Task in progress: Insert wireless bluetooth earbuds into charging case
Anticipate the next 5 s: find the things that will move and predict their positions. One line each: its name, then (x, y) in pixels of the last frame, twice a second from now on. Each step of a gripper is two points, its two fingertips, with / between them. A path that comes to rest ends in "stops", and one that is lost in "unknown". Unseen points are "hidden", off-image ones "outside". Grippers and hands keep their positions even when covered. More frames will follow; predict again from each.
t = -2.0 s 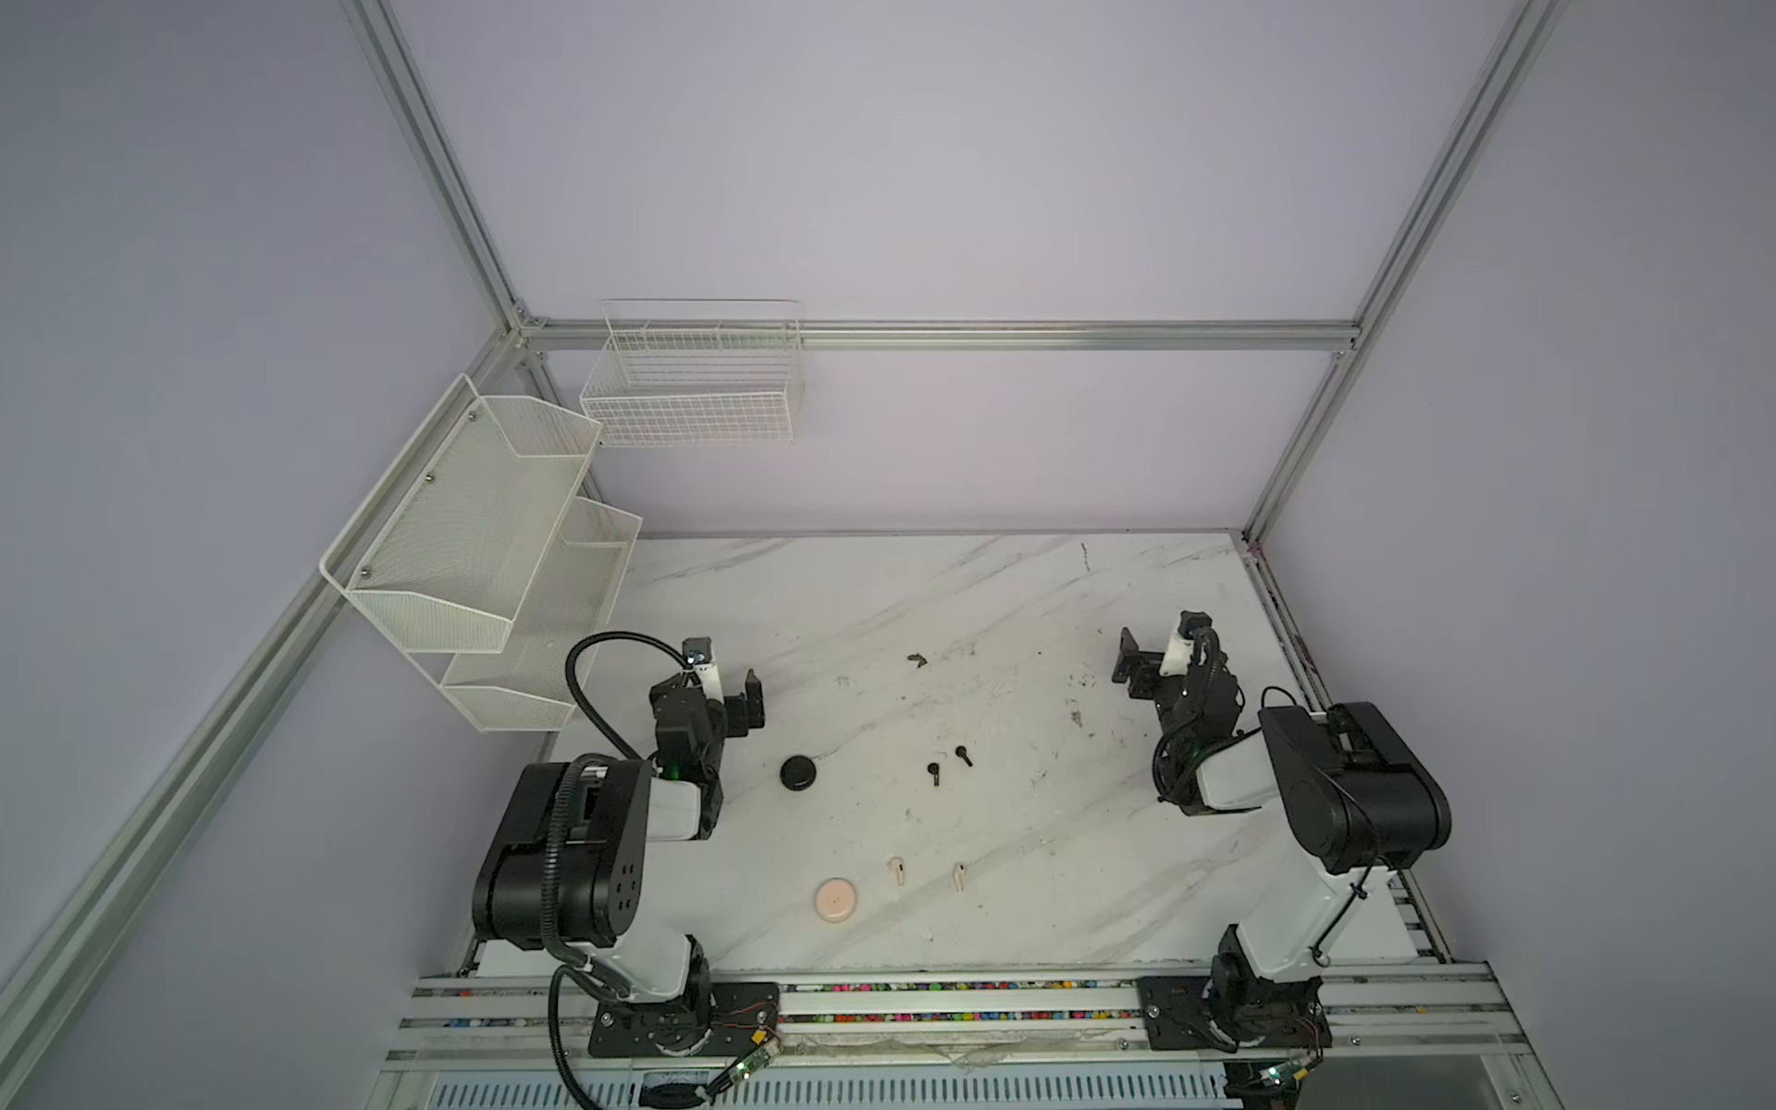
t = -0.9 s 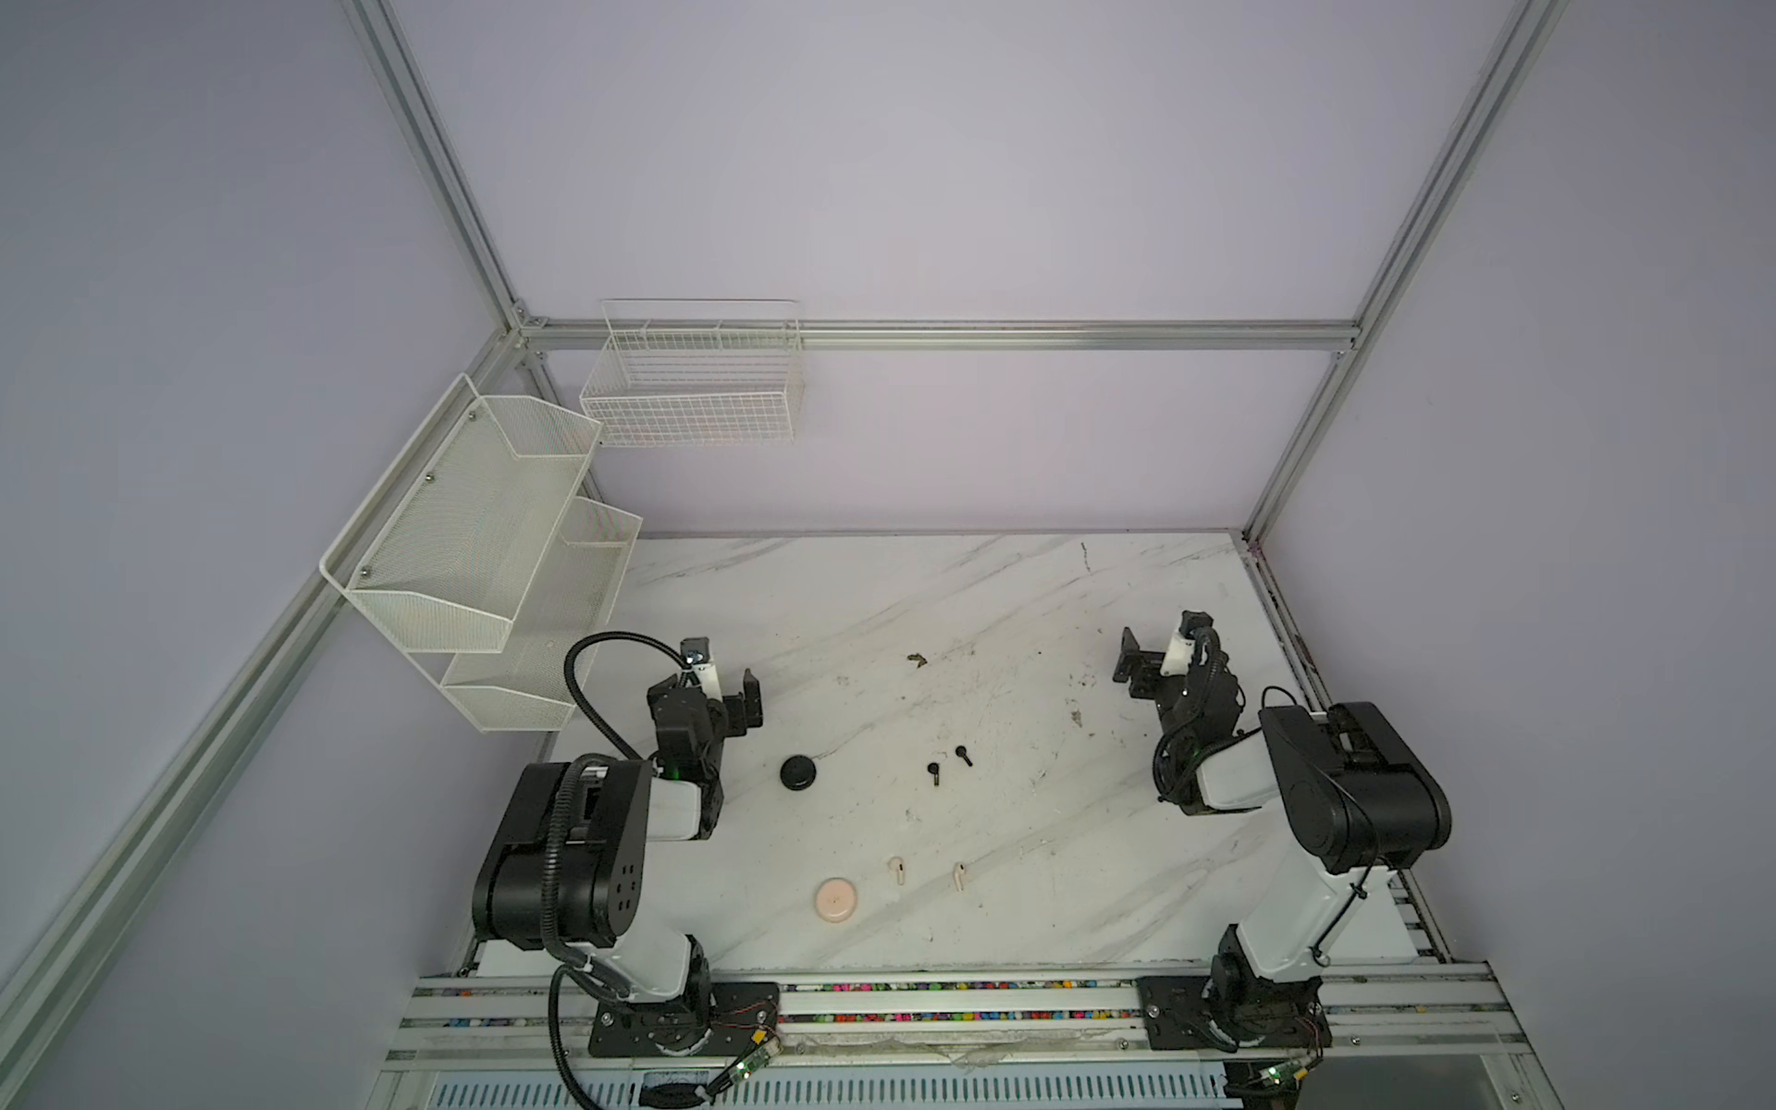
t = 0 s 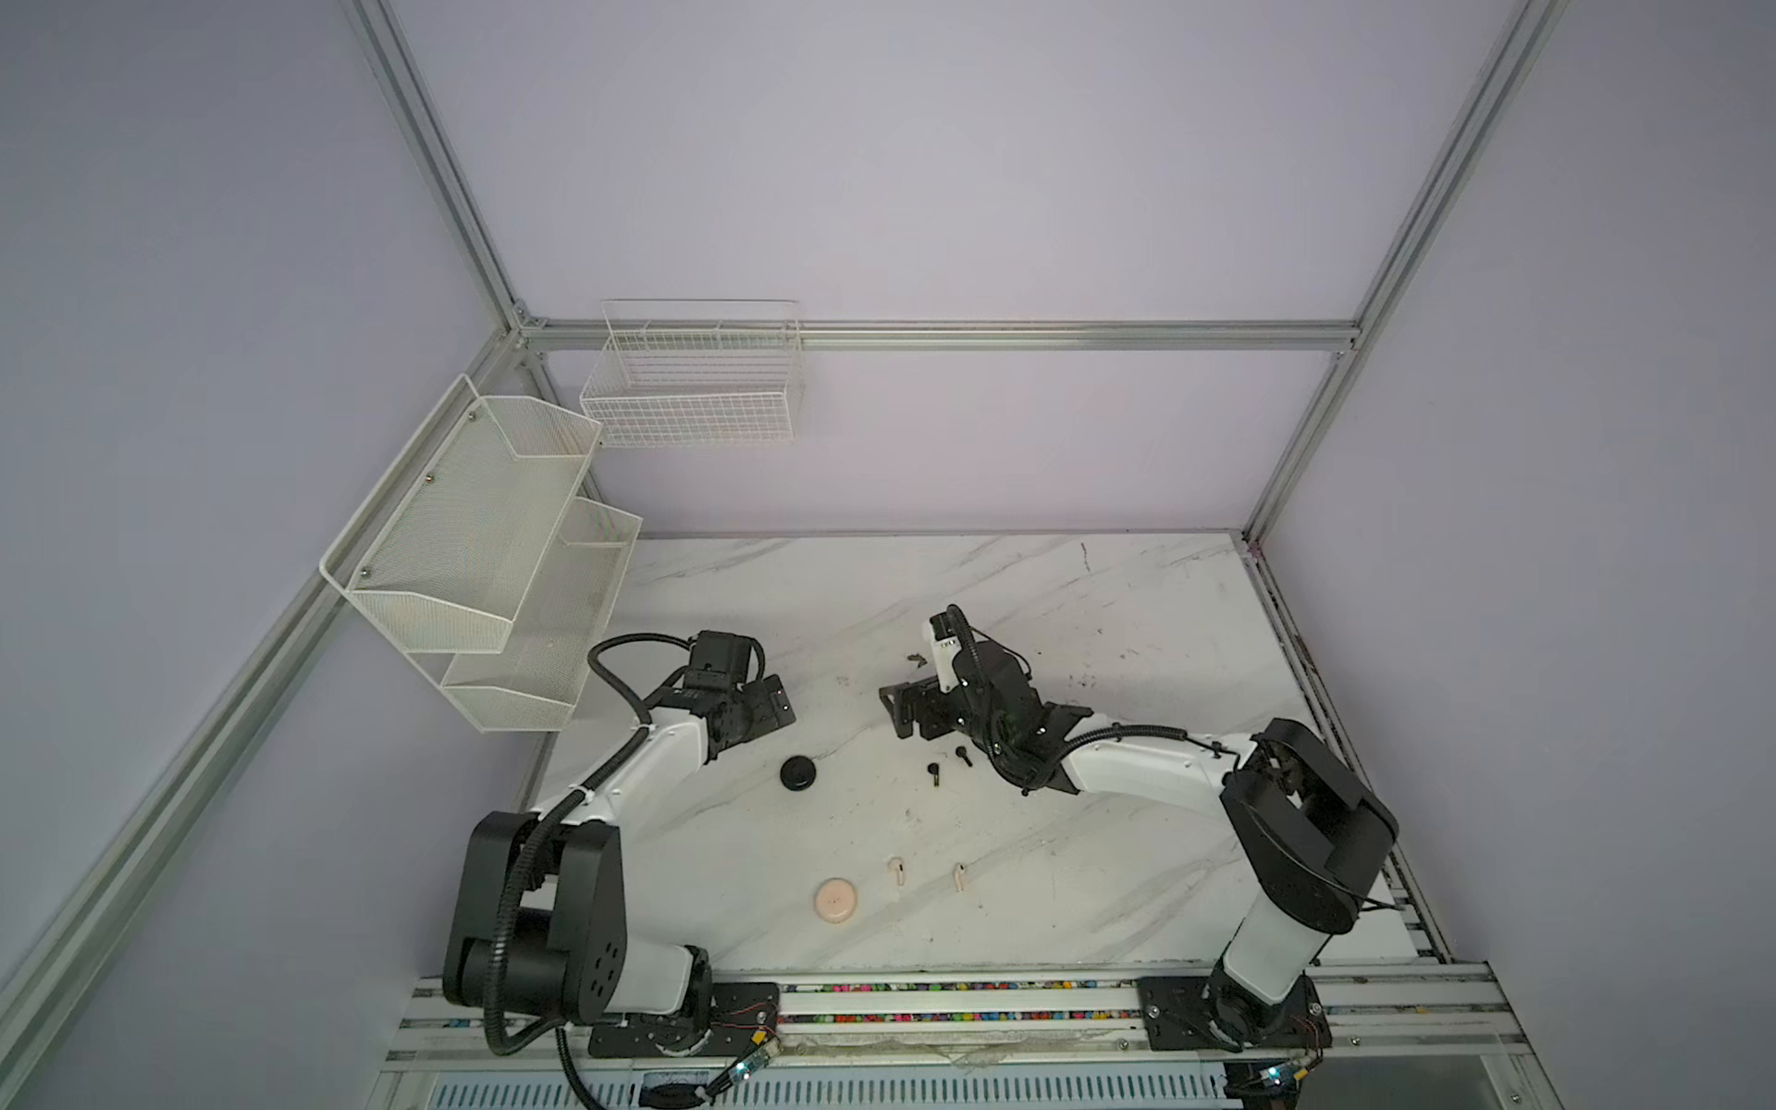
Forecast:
round black charging case: (796, 771) (796, 771) (796, 771) (814, 773) (838, 774) stops
robot's left gripper: (711, 734)/(777, 707) (756, 771)/(821, 747) (778, 777)/(823, 761) (794, 771)/(831, 763) (823, 772)/(869, 772) (820, 778)/(868, 780) (805, 785)/(852, 787) (809, 786)/(861, 784) (805, 783)/(850, 781) (806, 778)/(850, 777) (815, 763)/(862, 764)
robot's right gripper: (882, 692)/(935, 669) (864, 732)/(912, 701) (867, 733)/(914, 702) (874, 739)/(922, 709) (886, 746)/(935, 717) (880, 732)/(929, 703) (881, 731)/(930, 703) (882, 730)/(931, 701) (886, 731)/(934, 703) stops

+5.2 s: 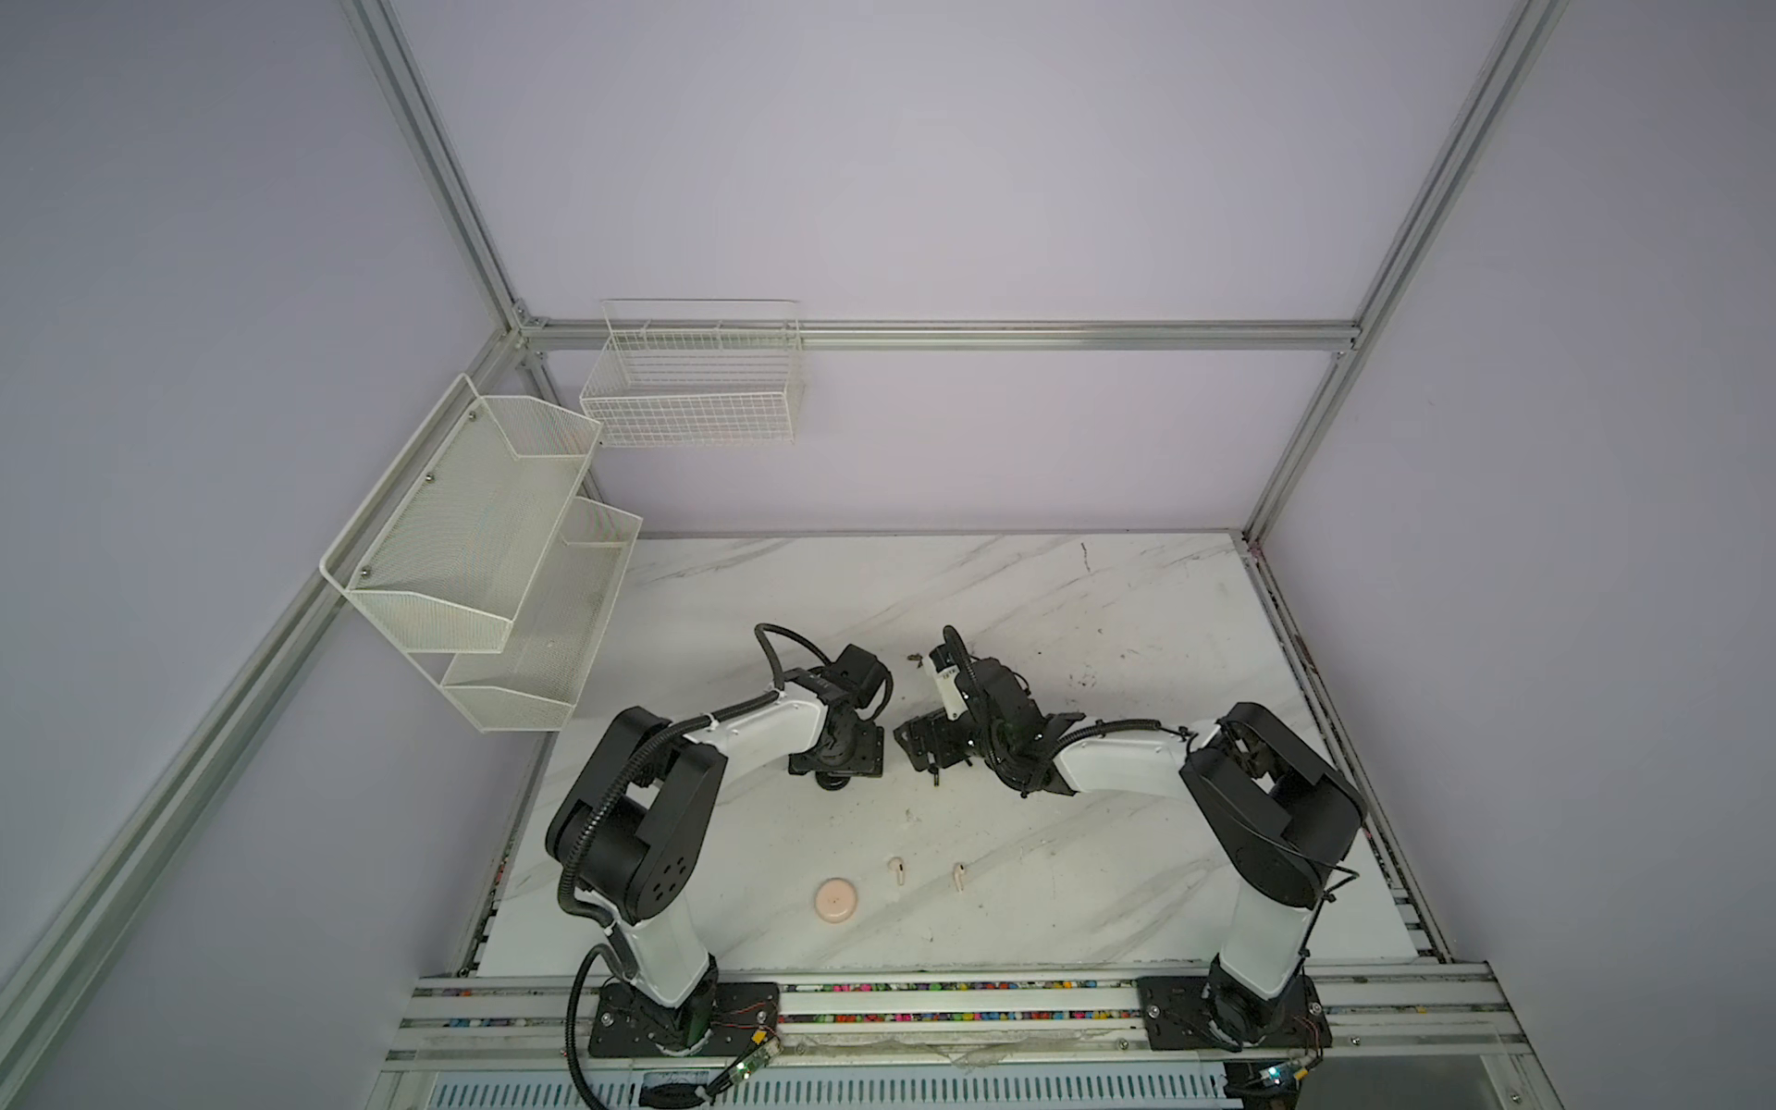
round black charging case: (830, 774) (830, 774) (830, 774) (830, 774) (836, 763) (865, 752) (896, 743) (908, 741) (914, 741) stops
robot's left gripper: (813, 762)/(868, 765) (810, 766)/(861, 769) (807, 773)/(853, 777) (811, 773)/(849, 777) (819, 764)/(855, 767) (854, 745)/(889, 750) (884, 725)/(918, 733) (892, 726)/(926, 736) (900, 725)/(934, 735) (904, 733)/(937, 744) (901, 734)/(941, 747)
robot's right gripper: (896, 735)/(944, 708) (895, 734)/(944, 707) (894, 730)/(943, 704) (894, 730)/(943, 704) (914, 707)/(962, 689) (921, 710)/(957, 700) (920, 704)/(943, 707) (924, 710)/(941, 717) (921, 713)/(935, 721) (913, 727)/(923, 731) (914, 730)/(920, 732)

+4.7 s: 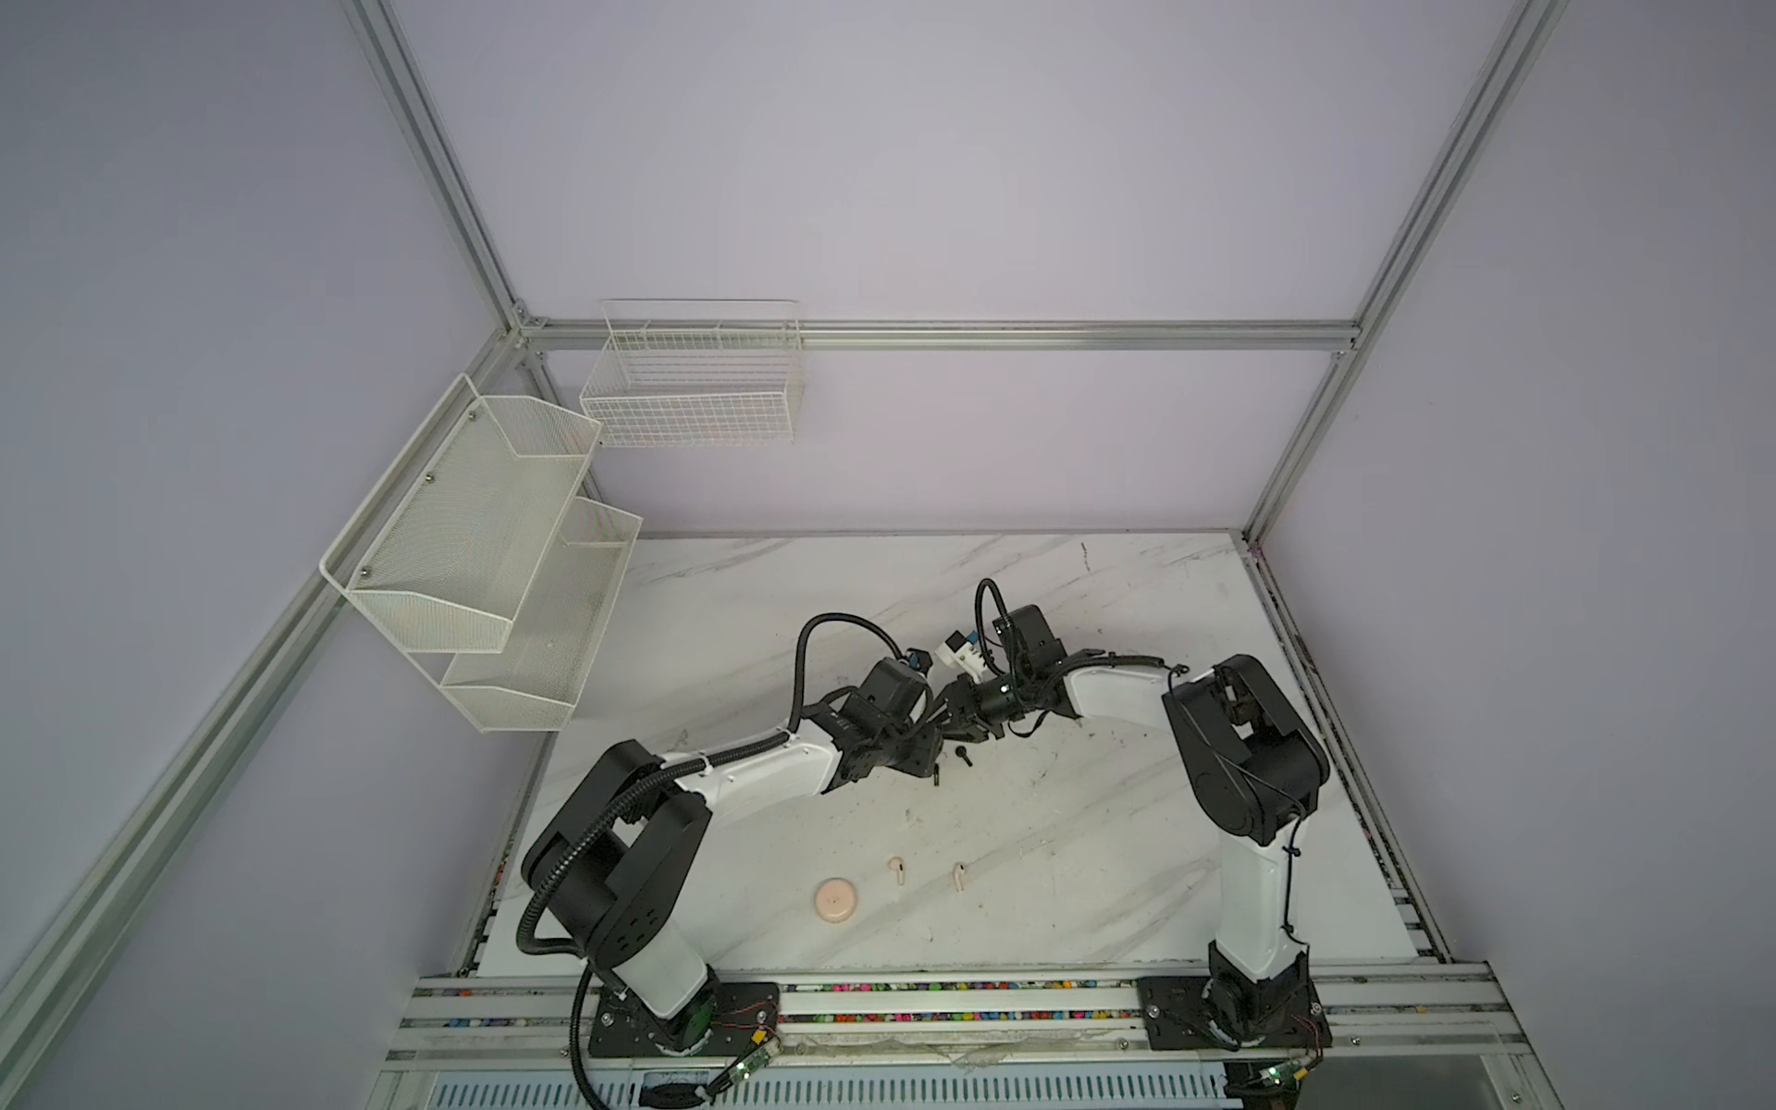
round black charging case: (924, 738) (926, 730) (927, 680) (926, 653) (925, 659) stops
robot's left gripper: (905, 734)/(938, 745) (893, 734)/(945, 751) (865, 671)/(907, 678) (872, 690)/(895, 715) (892, 687)/(907, 712) (905, 665)/(917, 689) stops
robot's right gripper: (914, 729)/(921, 732) (913, 728)/(920, 731) (926, 667)/(931, 664) (935, 637)/(935, 626) (937, 638)/(935, 627) (927, 658)/(923, 647) stops

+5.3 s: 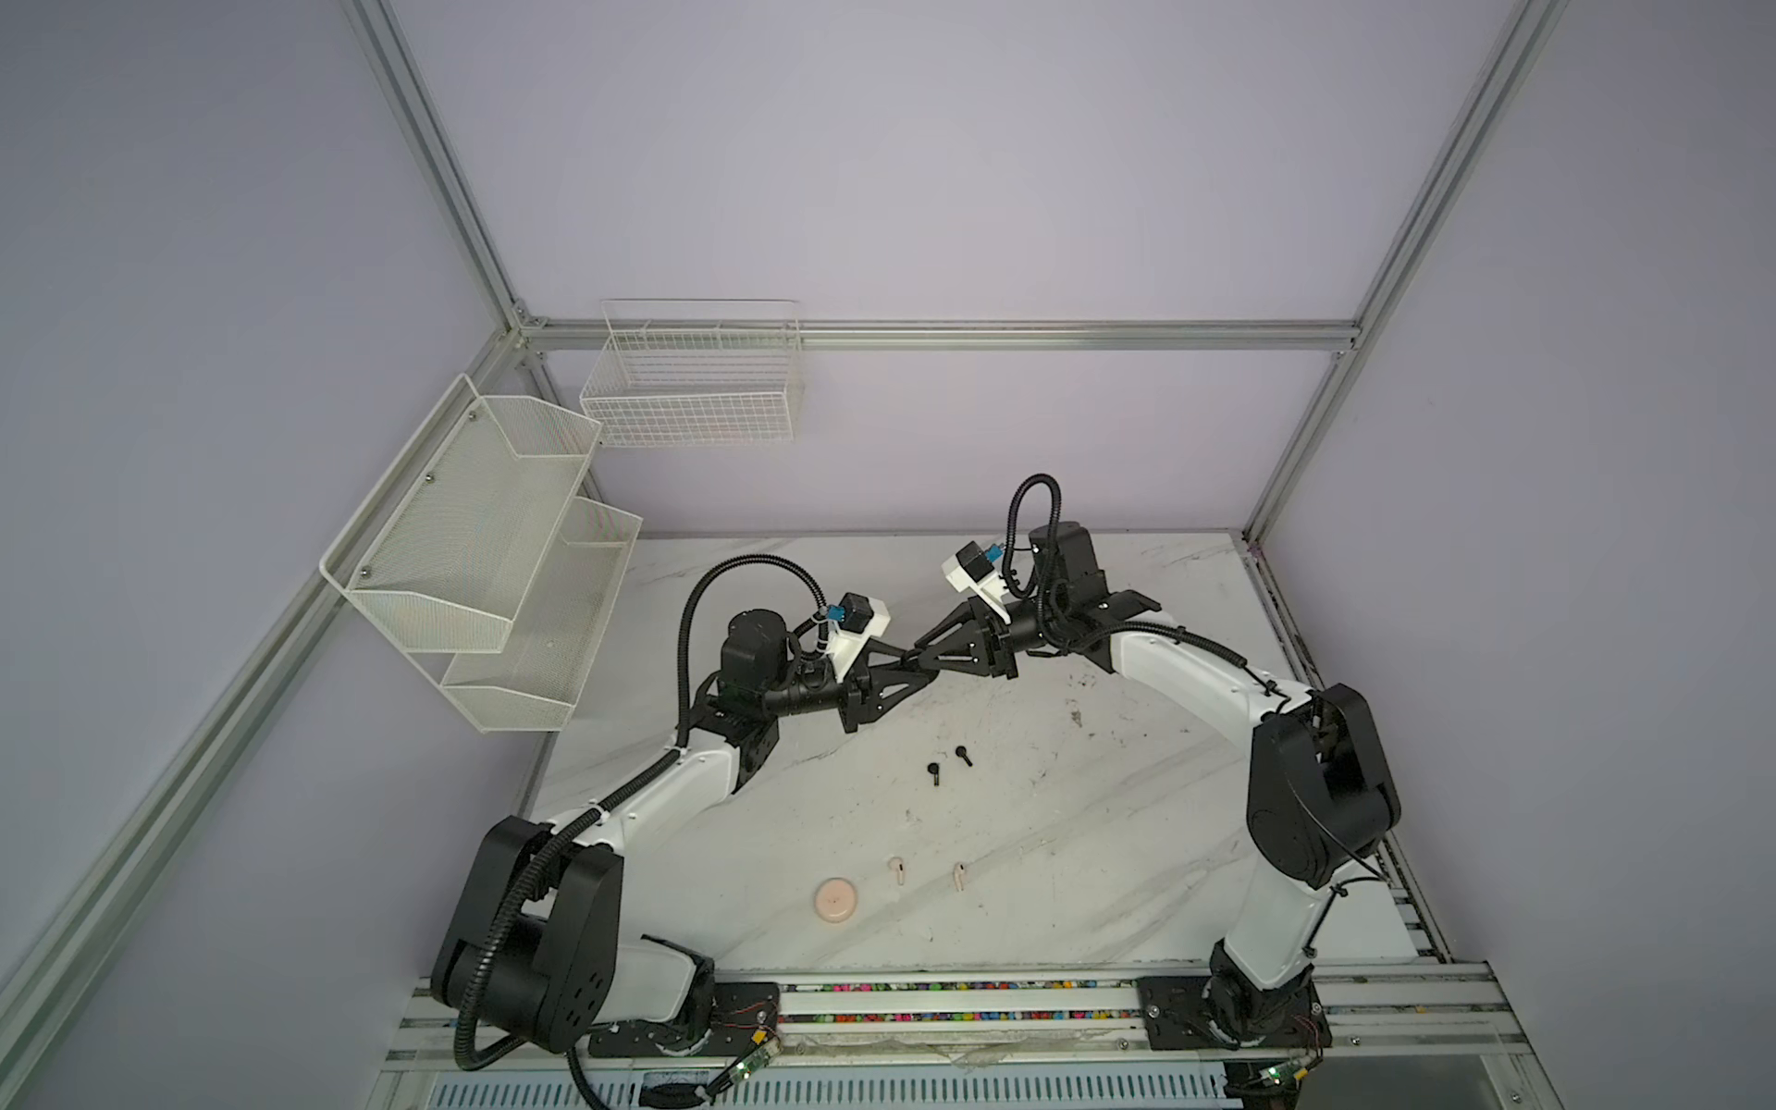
robot's right gripper: (920, 661)/(916, 650) (920, 661)/(917, 651) (921, 664)/(916, 648) (949, 662)/(948, 613) (918, 692)/(918, 632) (925, 687)/(926, 629) (928, 682)/(930, 629) (931, 677)/(934, 625) (932, 655)/(936, 605) (944, 631)/(955, 585) (974, 661)/(988, 622)

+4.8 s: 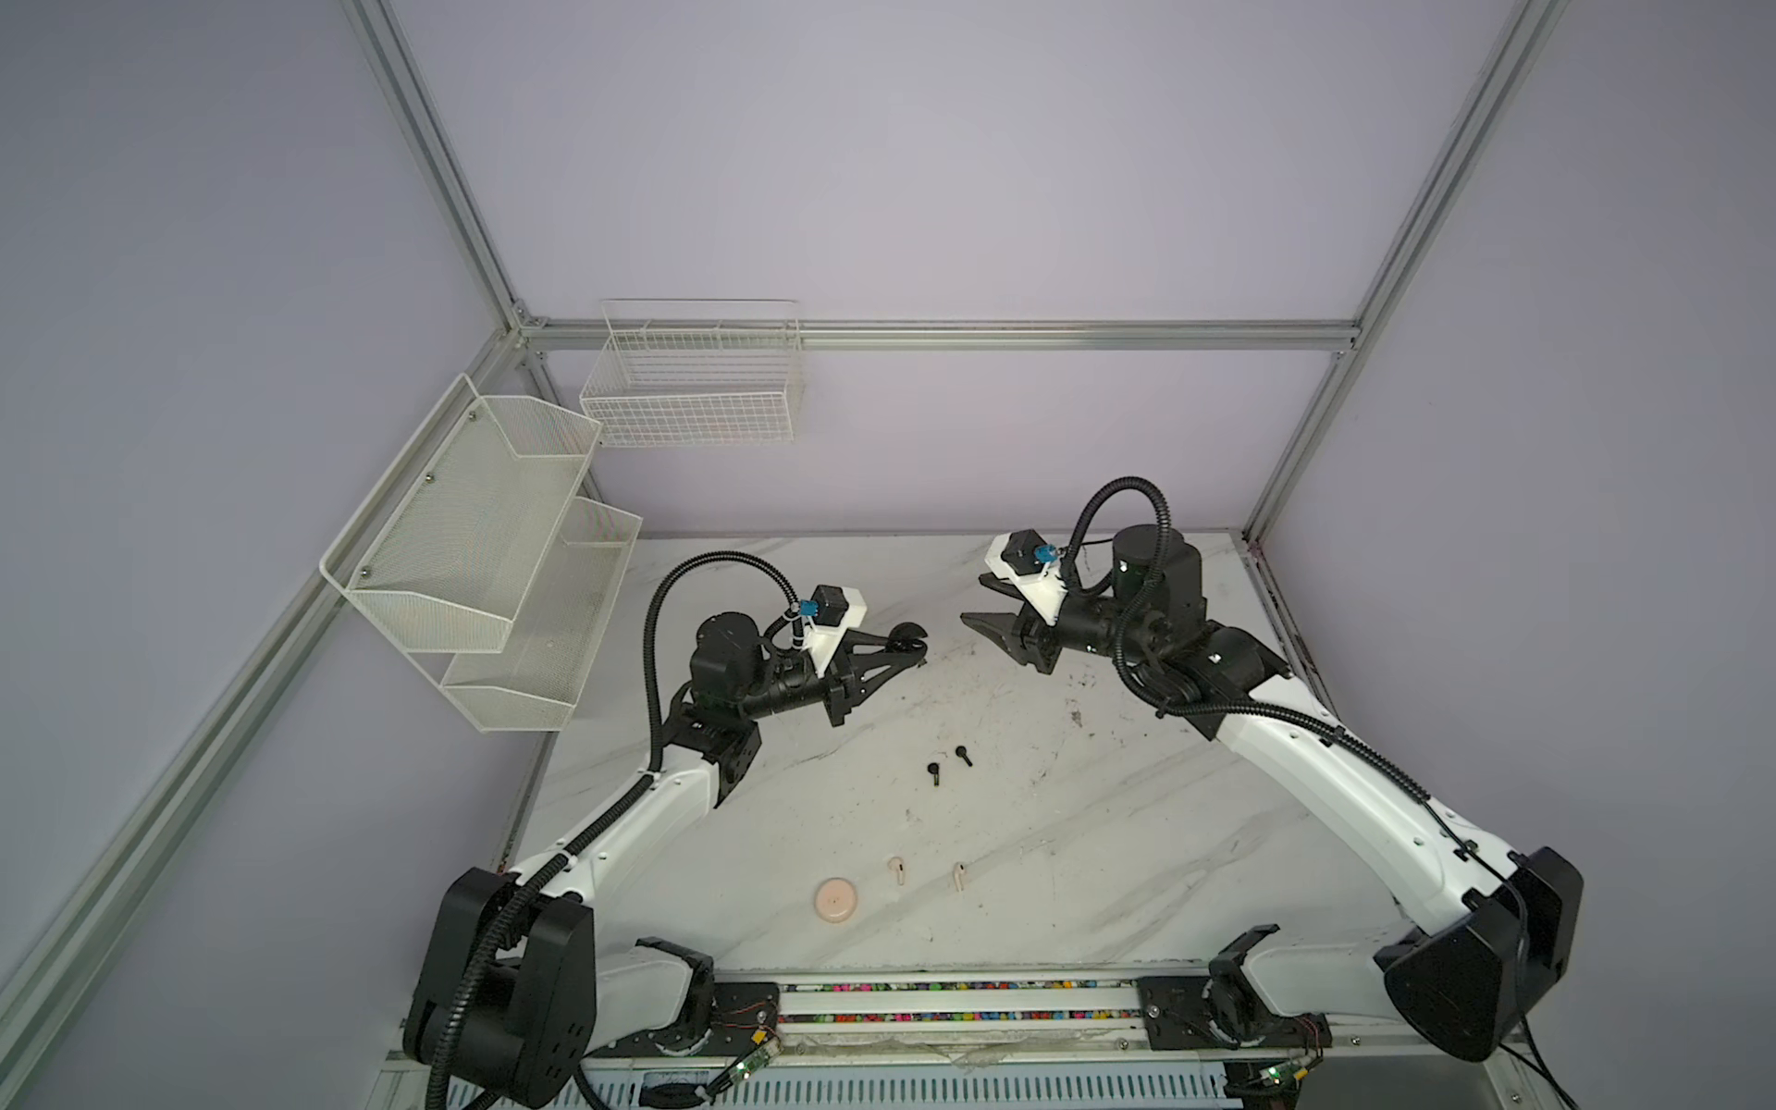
round black charging case: (907, 644) (930, 685) (943, 709) (957, 735) (958, 741) (955, 741) (955, 741) (953, 740) (950, 738) (939, 739) (928, 740)
robot's left gripper: (903, 646)/(909, 658) (925, 688)/(929, 701) (939, 704)/(942, 718) (955, 739)/(957, 755) (955, 740)/(957, 755) (954, 738)/(956, 753) (954, 739)/(956, 755) (953, 738)/(955, 754) (953, 736)/(955, 751) (952, 736)/(954, 751) (924, 742)/(929, 757)
robot's right gripper: (961, 619)/(977, 581) (973, 678)/(987, 637) (956, 701)/(967, 654) (960, 730)/(966, 677) (962, 742)/(966, 690) (958, 748)/(960, 697) (958, 737)/(960, 692) (955, 731)/(958, 687) (957, 725)/(959, 679) (943, 725)/(947, 664) (993, 649)/(1023, 637)

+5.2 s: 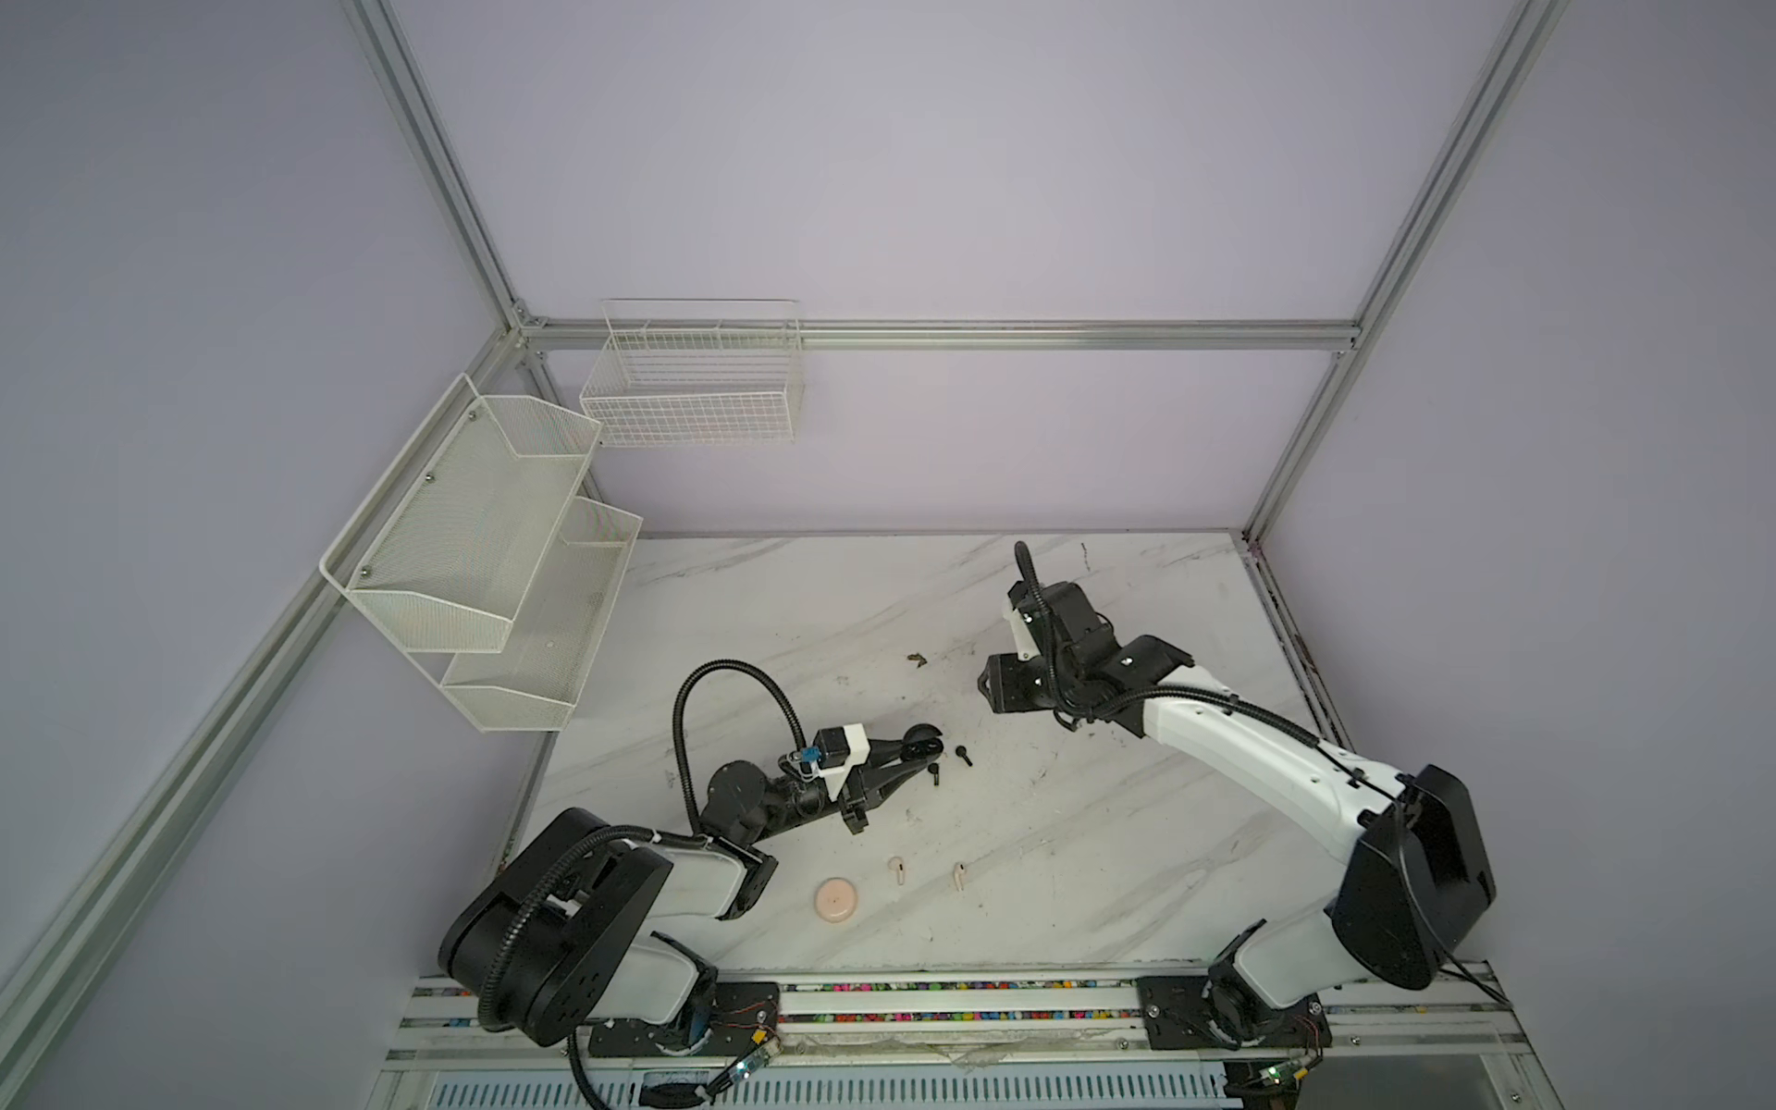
round black charging case: (924, 741) (924, 753) (924, 760) (924, 759) (922, 755) (915, 720) (911, 673) (914, 677) stops
robot's left gripper: (919, 746)/(924, 761) (915, 759)/(921, 774) (920, 761)/(925, 776) (920, 761)/(925, 776) (917, 756)/(924, 771) (897, 732)/(904, 744) (905, 679)/(909, 692) (911, 682)/(915, 695) stops
robot's right gripper: (976, 684)/(1005, 679) (917, 768)/(946, 763) (915, 767)/(942, 763) (915, 764)/(936, 760) (960, 697)/(986, 686) (967, 726)/(974, 680) (936, 712)/(937, 671) (920, 698)/(922, 661) (918, 669)/(921, 639) (917, 664)/(920, 634) (932, 638)/(946, 597)

